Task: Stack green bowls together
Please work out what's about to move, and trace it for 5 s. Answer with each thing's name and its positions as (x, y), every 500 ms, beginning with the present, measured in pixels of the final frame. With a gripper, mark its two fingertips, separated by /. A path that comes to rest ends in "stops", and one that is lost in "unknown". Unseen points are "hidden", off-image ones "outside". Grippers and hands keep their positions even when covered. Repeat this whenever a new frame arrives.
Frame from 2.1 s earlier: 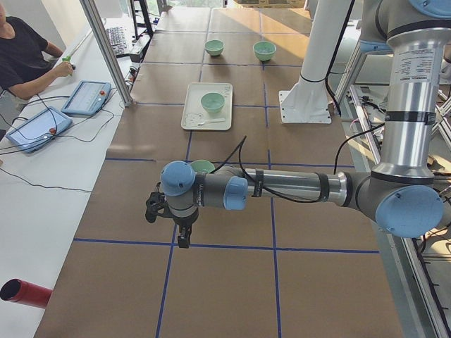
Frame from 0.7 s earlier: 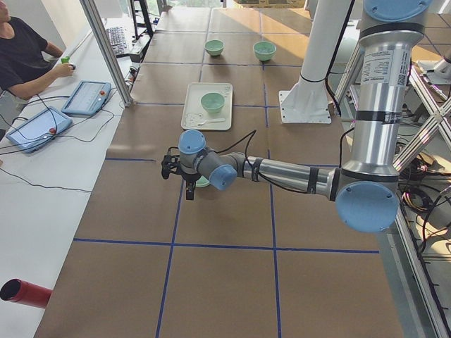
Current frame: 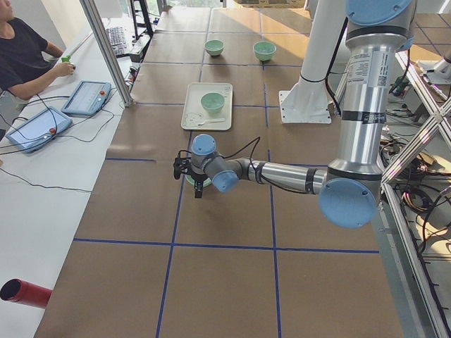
green bowl: (201, 173) (197, 166) (193, 159) (189, 144) (187, 120) (185, 99) (191, 95) (199, 94) (204, 95) (209, 97) (212, 98)
left gripper: (198, 198)/(199, 191) (197, 187)/(197, 181) (196, 176)/(196, 171) (195, 158)/(195, 154) (194, 131)/(194, 128) (195, 108)/(194, 105) (201, 104)/(200, 101) (210, 101)/(208, 98) (214, 102)/(212, 99) (219, 103)/(216, 100) (216, 105)/(214, 102)
right gripper: outside outside outside outside outside (216, 44)/(217, 41) (215, 46)/(216, 44) (215, 45)/(215, 43) (212, 42)/(213, 40) (210, 39)/(210, 37) (207, 39)/(208, 37)

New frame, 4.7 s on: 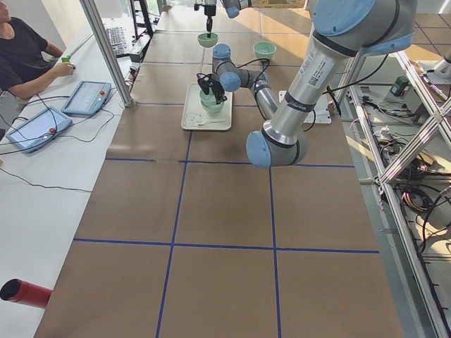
green bowl: (208, 40) hidden hidden hidden hidden (212, 94) stops
left gripper: (221, 104)/(218, 101) (212, 106)/(212, 103) (203, 109)/(205, 105) (197, 112)/(199, 108) (187, 123)/(189, 119) (181, 129)/(183, 124) (178, 140)/(178, 135) (173, 158)/(171, 153) (168, 176)/(163, 172) (173, 202)/(168, 198) (183, 232)/(177, 227)
right gripper: (209, 38)/(209, 36) (206, 40)/(207, 37) (204, 41)/(205, 39) (204, 48)/(204, 46) (208, 67)/(209, 65) (211, 82)/(212, 80) (210, 76)/(211, 74) (207, 58)/(207, 56) (203, 40)/(204, 38) (208, 27)/(208, 24) (216, 16)/(216, 13)

